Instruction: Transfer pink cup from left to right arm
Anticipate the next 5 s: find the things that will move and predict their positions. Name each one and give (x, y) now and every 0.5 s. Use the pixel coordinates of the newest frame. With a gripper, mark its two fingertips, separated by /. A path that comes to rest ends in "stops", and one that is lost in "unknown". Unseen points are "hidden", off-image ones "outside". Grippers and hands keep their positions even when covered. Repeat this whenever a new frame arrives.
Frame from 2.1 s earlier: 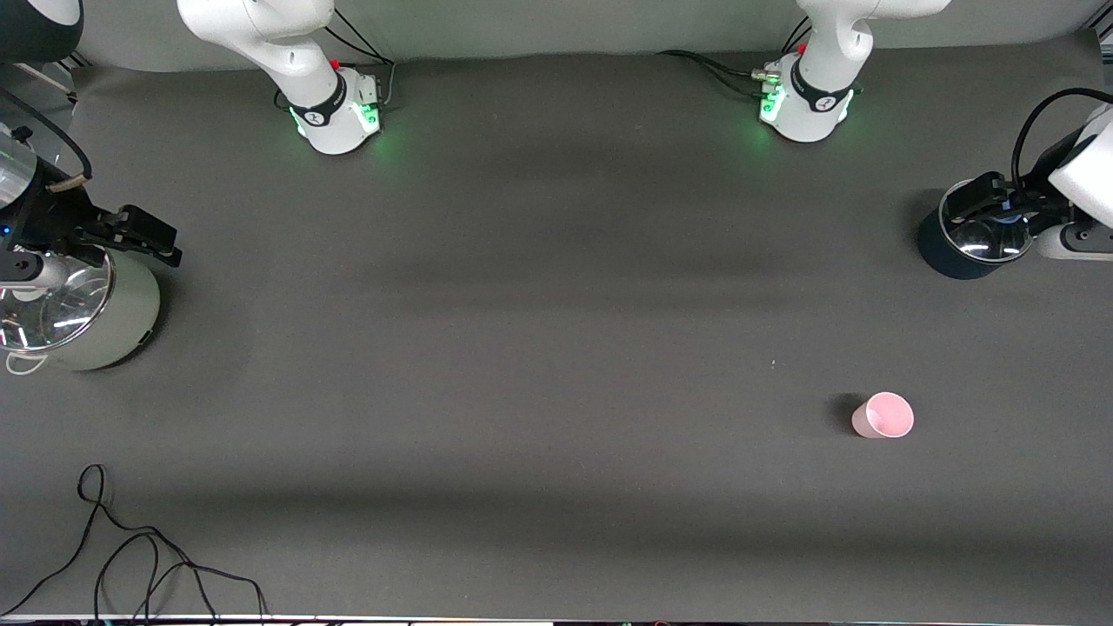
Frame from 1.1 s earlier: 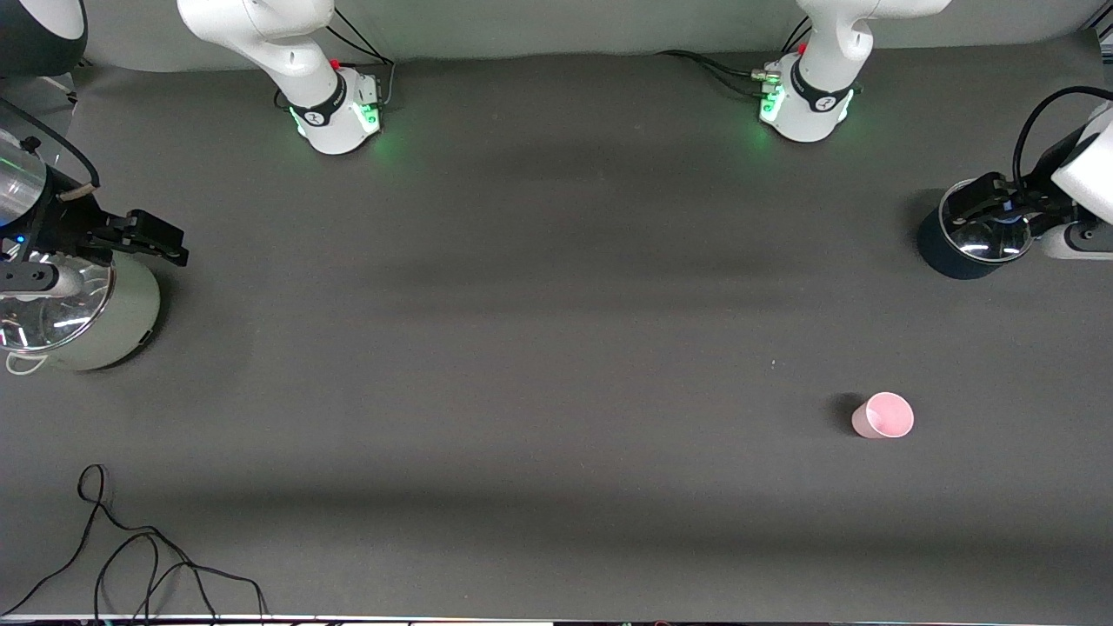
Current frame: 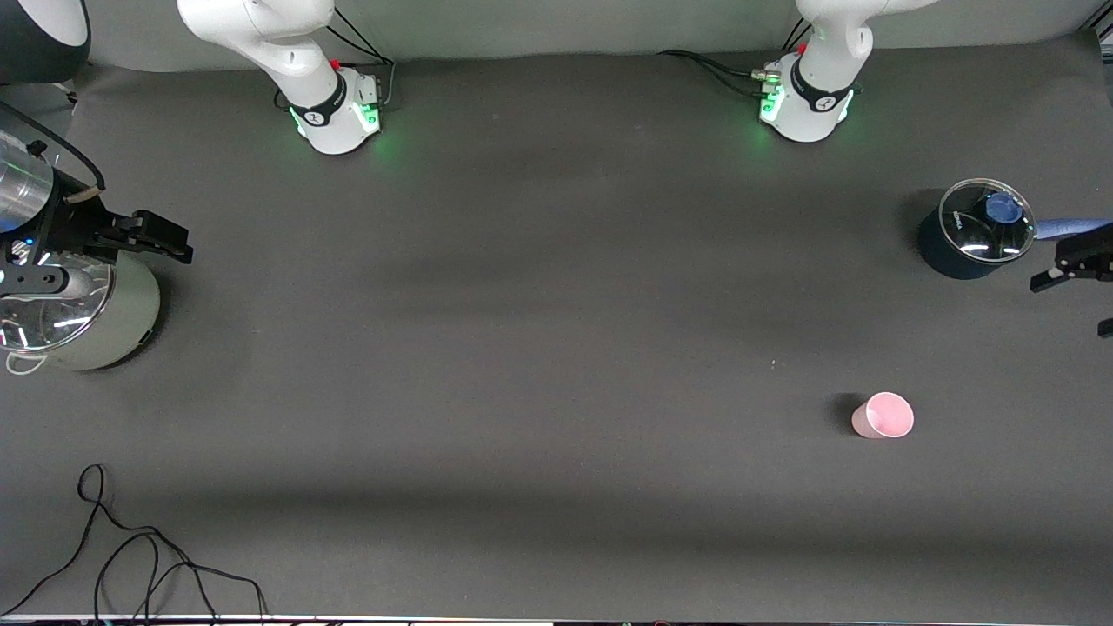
pink cup: (883, 416) (883, 416) (883, 416) (883, 416) (883, 416) (883, 416) (883, 416) (883, 416) (883, 416) (888, 419) (918, 429)
robot's left gripper: (1034, 286)/(1099, 328) (1028, 337)/(1065, 390) (983, 364)/(1007, 418) (945, 368)/(967, 418) (914, 373)/(937, 420) (899, 379)/(923, 424) (892, 383)/(917, 428) (874, 395)/(899, 440) (859, 401)/(883, 446) (859, 412)/(876, 443) (888, 418)/(906, 452)

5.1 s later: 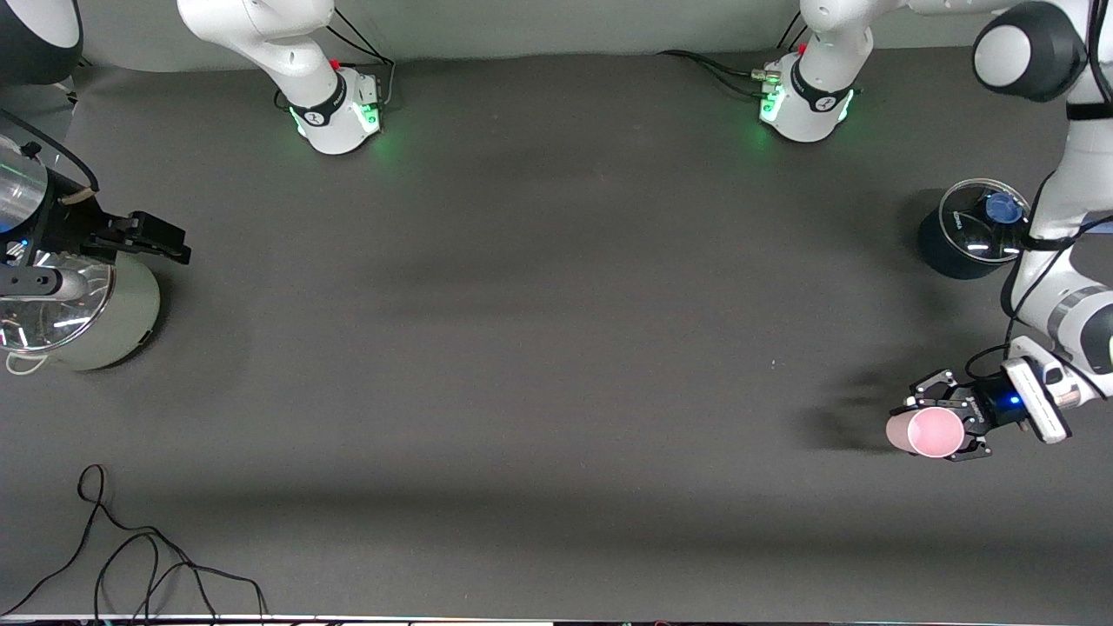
pink cup: (925, 431) (886, 423) (768, 405) (668, 370) (610, 331) (595, 319) stops
robot's left gripper: (894, 418)/(911, 453) (862, 403)/(880, 443) (731, 400)/(757, 441) (607, 341)/(634, 379) (576, 316)/(601, 353) stops
robot's right gripper: (118, 257)/(186, 257) (162, 250)/(220, 251) (254, 239)/(308, 251) (390, 244)/(431, 281) (472, 242)/(503, 288) (533, 241)/(569, 284) (544, 245)/(581, 287) (526, 259)/(563, 302) (533, 275)/(570, 317) (546, 282)/(584, 323) (562, 285)/(597, 321)

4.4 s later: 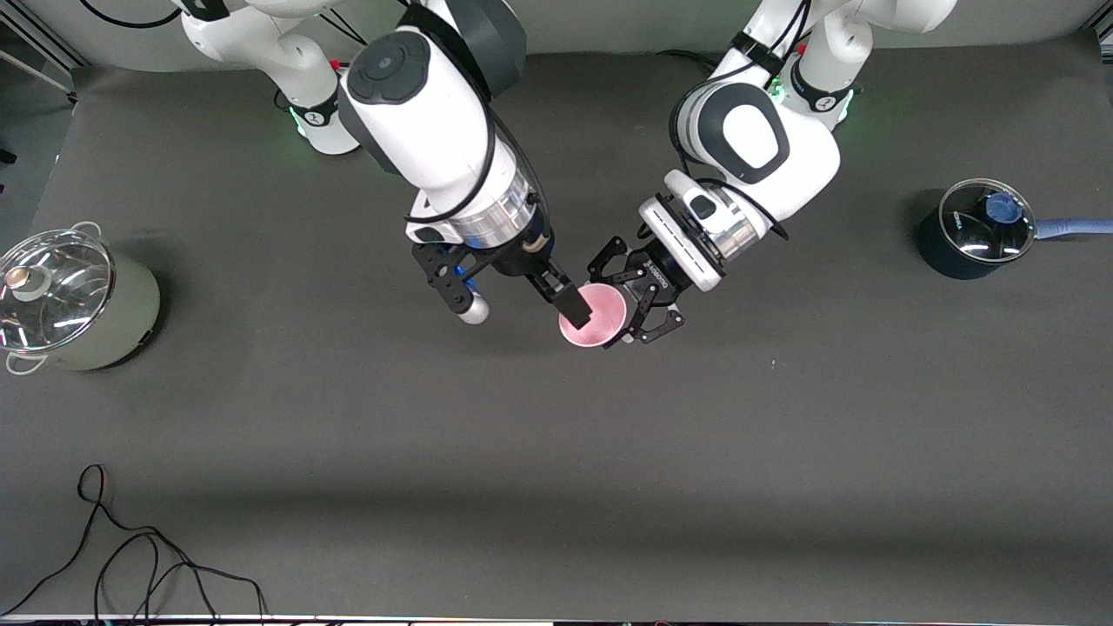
pink cup: (593, 315) (592, 314) (592, 313) (593, 312) (593, 309) (529, 307) (428, 309) (374, 327) (320, 344) (289, 356) (304, 357)
robot's left gripper: (575, 310)/(602, 346) (575, 310)/(602, 346) (574, 309)/(601, 345) (575, 309)/(603, 346) (580, 303)/(621, 355) (574, 299)/(614, 351) (593, 302)/(634, 352) (648, 298)/(688, 350) (746, 277)/(771, 333) (844, 230)/(857, 289) (934, 195)/(964, 246)
robot's right gripper: (544, 281)/(581, 322) (560, 283)/(597, 321) (576, 299)/(587, 311) (577, 300)/(586, 308) (579, 296)/(585, 302) (562, 297)/(568, 302) (399, 298)/(402, 299) (297, 320)/(299, 320) (260, 349)/(262, 349) (275, 359)/(277, 359) (288, 357)/(290, 357)

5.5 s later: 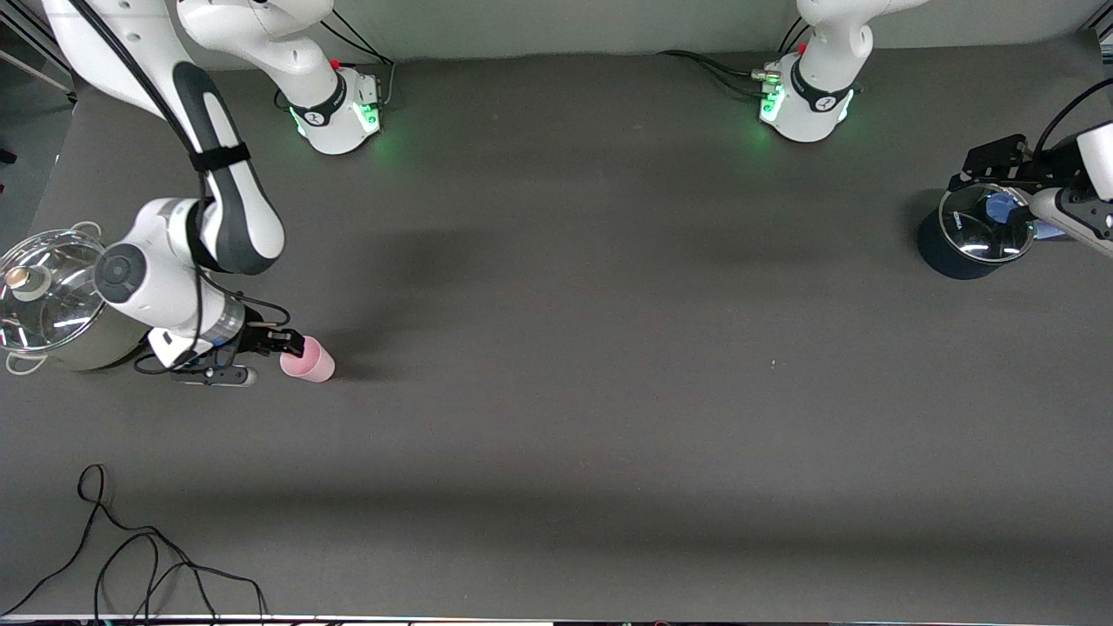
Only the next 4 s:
robot's left gripper: (954, 185)/(1008, 217) (940, 209)/(1010, 220) (945, 239)/(1020, 248) (947, 245)/(1023, 251) (935, 245)/(1010, 252) (946, 245)/(1021, 251) stops
robot's right gripper: (268, 350)/(298, 352) (198, 302)/(249, 299) (116, 252)/(180, 247) stops

